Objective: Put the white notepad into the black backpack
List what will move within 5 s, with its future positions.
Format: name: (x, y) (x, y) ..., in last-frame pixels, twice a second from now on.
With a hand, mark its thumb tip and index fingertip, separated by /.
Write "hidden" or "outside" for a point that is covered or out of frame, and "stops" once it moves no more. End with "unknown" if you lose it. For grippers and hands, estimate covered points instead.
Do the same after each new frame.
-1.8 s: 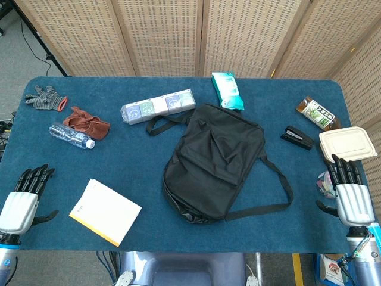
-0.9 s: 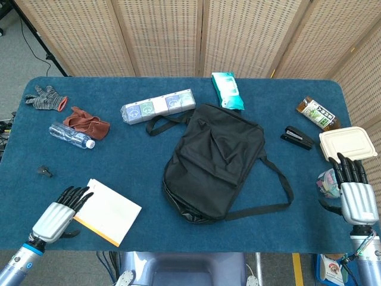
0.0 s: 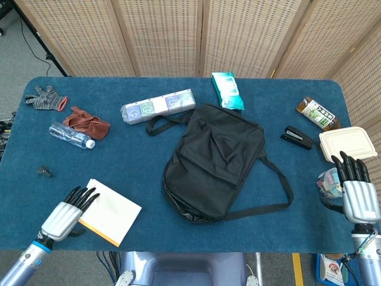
white notepad: (105, 212) (105, 212) (105, 212) (106, 212) (108, 210) (113, 204) (116, 204) (121, 201) (124, 194) (124, 186) (120, 172)
left hand: (85, 229)/(99, 194) (87, 226)/(102, 193) (88, 224)/(104, 194) (90, 222)/(105, 194) (91, 217)/(106, 192) (93, 209)/(107, 190) (98, 207)/(110, 192) (104, 205)/(115, 190) (108, 201)/(115, 192) (107, 194)/(112, 188) (102, 175)/(106, 169)
right hand: (320, 198)/(332, 156) (320, 198)/(332, 156) (320, 198)/(332, 156) (320, 199)/(331, 157) (319, 199)/(330, 157) (319, 200)/(330, 157) (319, 200)/(330, 157) (319, 200)/(330, 157) (318, 200)/(329, 157) (315, 202)/(323, 160) (299, 206)/(299, 162)

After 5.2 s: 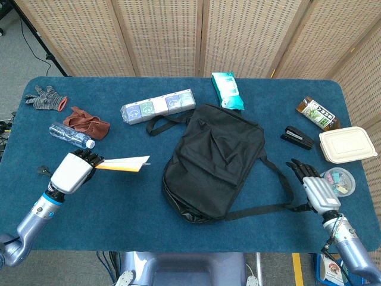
white notepad: (118, 164) (110, 153) (98, 145) (92, 142) (89, 141) (89, 141) (91, 143) (96, 149) (120, 164) (159, 185) (192, 199)
left hand: (100, 166)/(104, 159) (90, 156)/(93, 149) (78, 149)/(82, 141) (73, 146)/(77, 138) (71, 145)/(74, 138) (70, 145)/(74, 138) (72, 148)/(75, 140) (76, 152)/(80, 144) (97, 164)/(102, 157) (137, 178)/(144, 174) (175, 189)/(182, 188)
right hand: (289, 209)/(286, 163) (257, 212)/(251, 168) (228, 215)/(217, 172) (207, 216)/(196, 175) (197, 216)/(186, 178) (194, 213)/(186, 181) (198, 204)/(194, 187) (204, 193)/(201, 183) (212, 183)/(209, 171) (218, 176)/(213, 159) (222, 173)/(215, 151)

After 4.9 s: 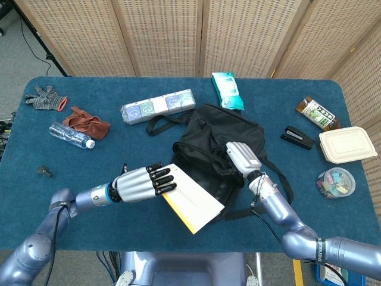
white notepad: (188, 197) (211, 206) (210, 204) (203, 189) (205, 183) (205, 181) (206, 178) (206, 181) (206, 181) (204, 178) (201, 177)
left hand: (169, 187)/(176, 186) (201, 194)/(205, 195) (202, 193)/(206, 194) (195, 182)/(198, 181) (196, 177)/(200, 175) (197, 176)/(200, 174) (199, 173)/(202, 170) (202, 174)/(207, 173) (203, 172)/(208, 171) (201, 169)/(205, 165) (195, 165)/(200, 156)

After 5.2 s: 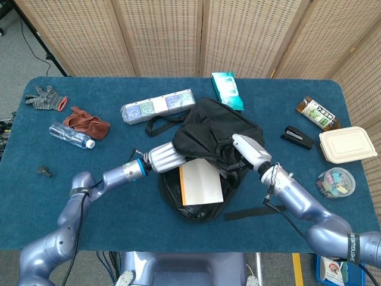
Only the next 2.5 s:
left hand: (192, 163)/(198, 151) (180, 153)/(189, 143) (138, 140)/(147, 114) (107, 132)/(107, 96) (89, 138)/(82, 98) (70, 159)/(56, 117)
right hand: (227, 168)/(218, 144) (230, 168)/(223, 145) (221, 181)/(215, 160) (212, 211)/(193, 170) (225, 210)/(215, 165) (281, 190)/(274, 147)

